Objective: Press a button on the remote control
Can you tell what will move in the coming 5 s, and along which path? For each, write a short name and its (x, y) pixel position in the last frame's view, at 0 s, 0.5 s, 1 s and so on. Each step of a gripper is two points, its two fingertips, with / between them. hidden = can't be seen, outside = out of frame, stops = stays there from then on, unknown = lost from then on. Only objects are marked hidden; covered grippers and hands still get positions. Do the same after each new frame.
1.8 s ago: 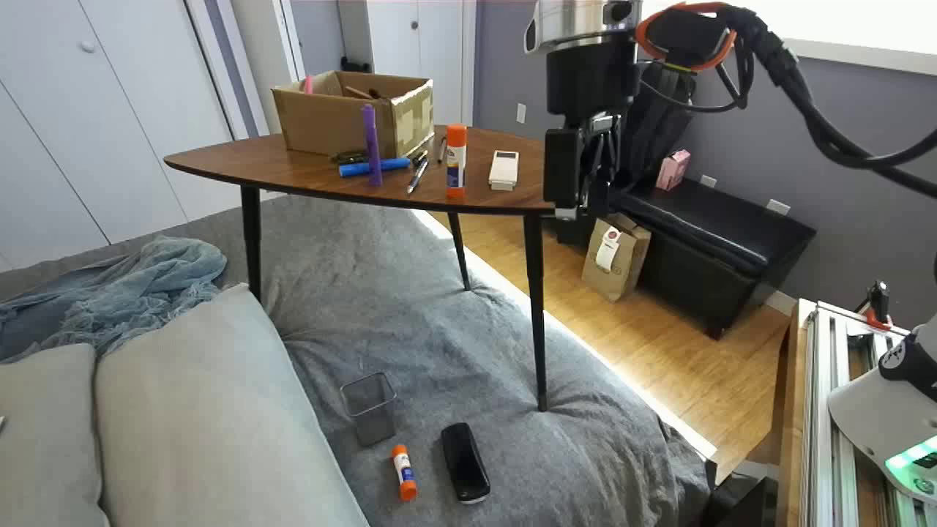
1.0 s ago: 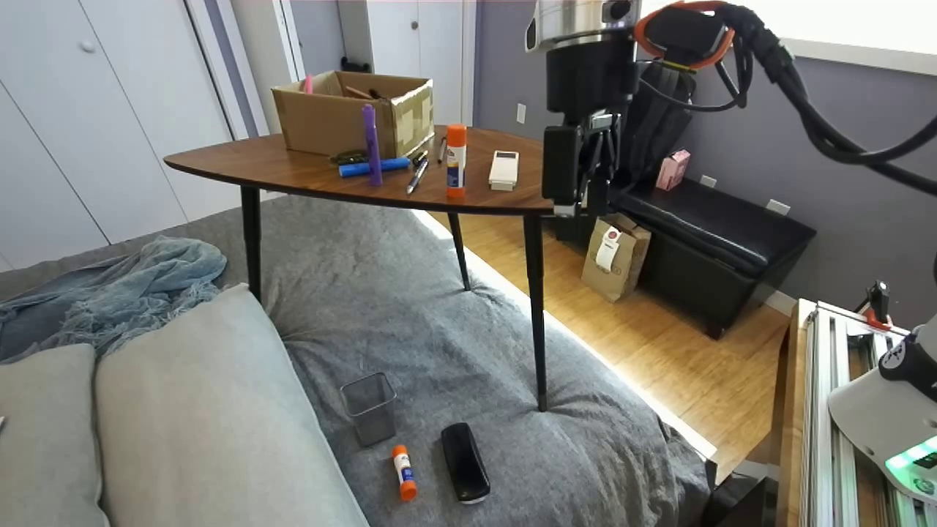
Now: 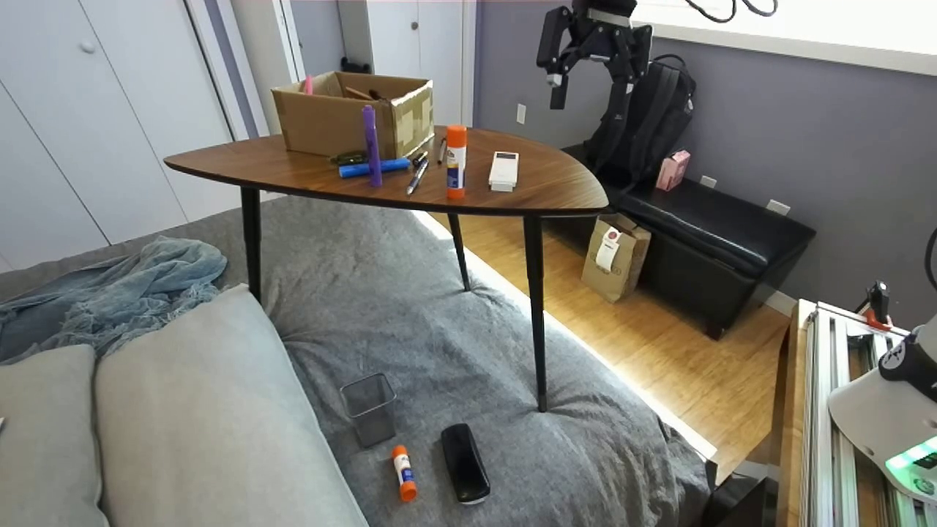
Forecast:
gripper: (612, 114)/(560, 111) (612, 116)/(559, 113) (605, 111)/(549, 106) (574, 114)/(534, 109) (537, 124)/(527, 122) (519, 139)/(519, 139) (514, 148)/(513, 148) stops

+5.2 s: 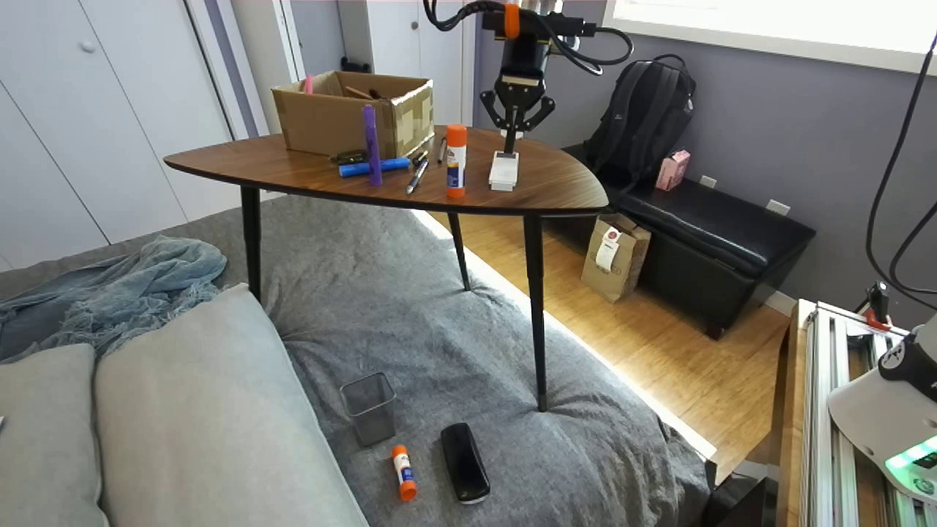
gripper: (510, 155)/(509, 155) (508, 158)/(507, 158) (507, 160)/(507, 160) (505, 158)/(505, 158) (499, 138)/(498, 138) (497, 137)/(497, 137) (496, 141)/(496, 141) (497, 152)/(496, 152) (499, 158)/(499, 158) stops

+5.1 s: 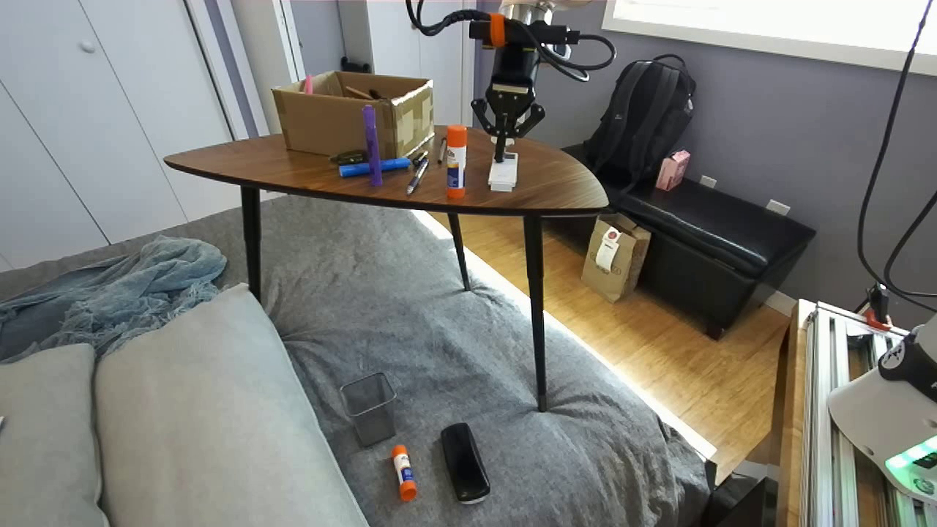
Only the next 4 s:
gripper: (500, 162)/(500, 162) (500, 162)/(500, 162) (499, 150)/(498, 150) (500, 131)/(500, 131) (507, 122)/(497, 121) (528, 124)/(488, 119) (525, 108)/(471, 93) (535, 66)/(478, 40) (543, 40)/(489, 10)

